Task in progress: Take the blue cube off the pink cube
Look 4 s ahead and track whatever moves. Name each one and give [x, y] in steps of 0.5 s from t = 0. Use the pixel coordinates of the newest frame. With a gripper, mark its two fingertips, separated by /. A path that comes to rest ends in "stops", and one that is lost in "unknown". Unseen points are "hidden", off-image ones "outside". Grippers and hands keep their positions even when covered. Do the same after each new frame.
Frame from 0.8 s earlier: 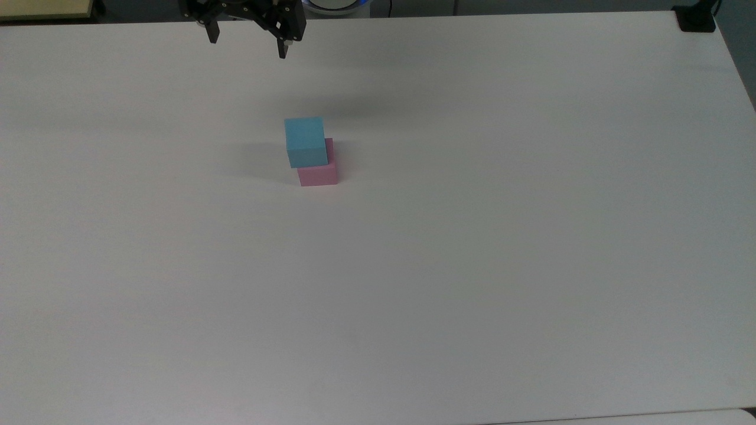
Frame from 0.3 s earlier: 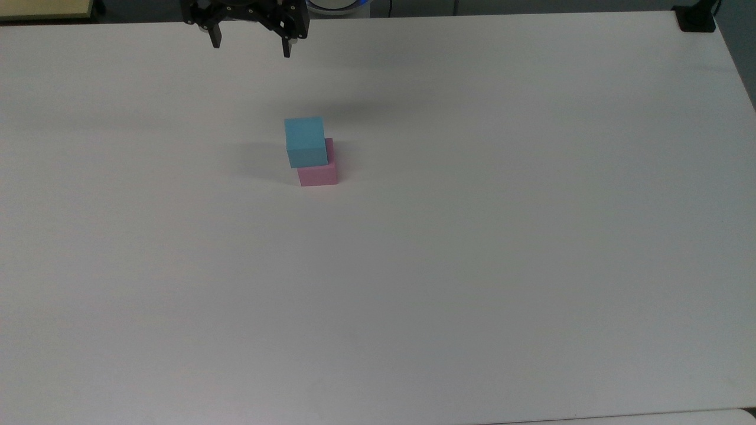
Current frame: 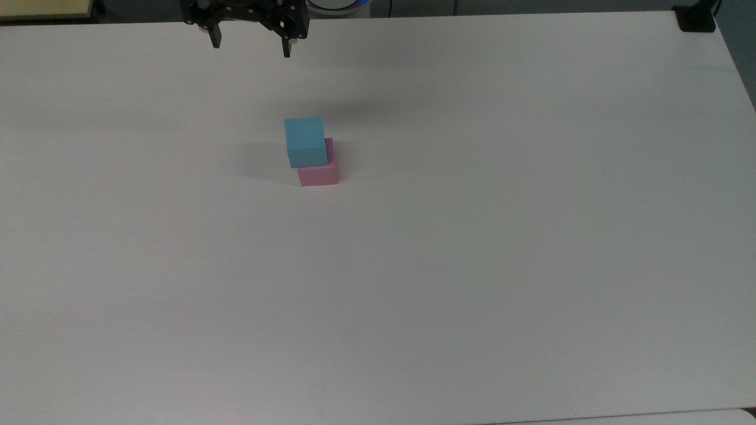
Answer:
blue cube: [306, 142] [306, 142] [306, 142] [307, 142] [286, 137] [232, 194] [188, 240] stops
gripper: [221, 44]/[284, 53] [246, 59]/[308, 64] [278, 112]/[334, 111] [279, 138]/[332, 133] [268, 142]/[305, 140] [185, 195]/[223, 197] [167, 242]/[204, 245] [144, 236]/[202, 243] [178, 88]/[241, 100]

